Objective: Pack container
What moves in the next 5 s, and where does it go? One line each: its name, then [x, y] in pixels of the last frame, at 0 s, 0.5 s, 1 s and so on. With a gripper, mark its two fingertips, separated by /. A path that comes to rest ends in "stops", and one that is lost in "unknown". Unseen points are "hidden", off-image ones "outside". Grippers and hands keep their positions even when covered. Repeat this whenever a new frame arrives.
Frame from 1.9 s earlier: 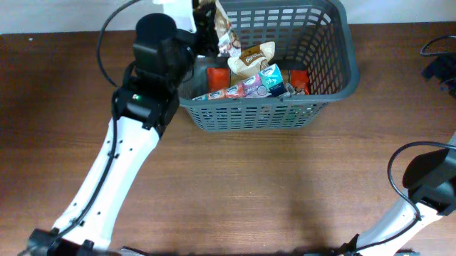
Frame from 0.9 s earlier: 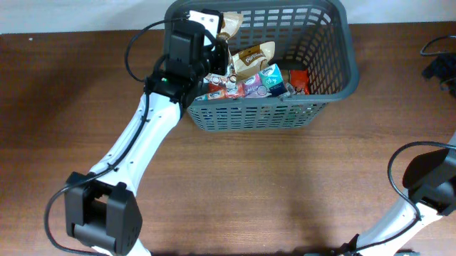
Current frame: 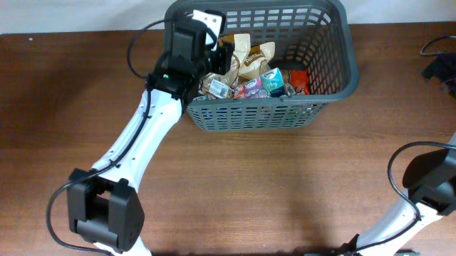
robot's left gripper: [213, 39]/[233, 43] outside [92, 74]/[145, 86] [46, 183]/[100, 187] outside [68, 250]/outside [103, 179]/[149, 184] [140, 138]/[180, 143] [133, 146]/[173, 152] [113, 159]/[156, 161] [118, 155]/[160, 158]

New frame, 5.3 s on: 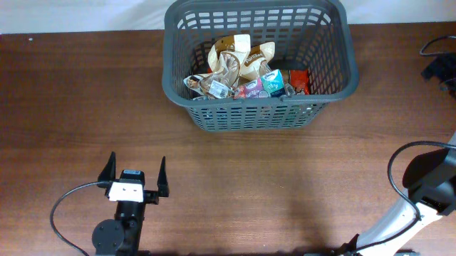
robot's right gripper: [429, 82]/outside [429, 82]/outside [429, 82]/outside [429, 82]/outside [429, 82]/outside [429, 82]/outside [447, 72]/outside [437, 45]/outside [436, 65]/outside [435, 99]/outside [392, 124]/[449, 128]

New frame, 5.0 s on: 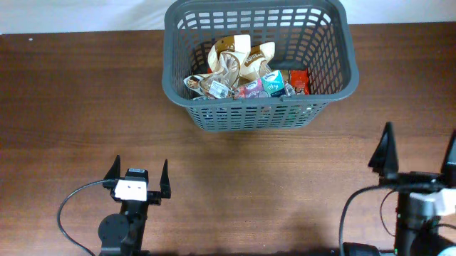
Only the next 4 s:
robot's right gripper: [392, 124]/[449, 128] [357, 141]/[407, 135] [340, 146]/[386, 138] [329, 148]/[372, 140] [325, 151]/[365, 143] [321, 157]/[359, 148] stops

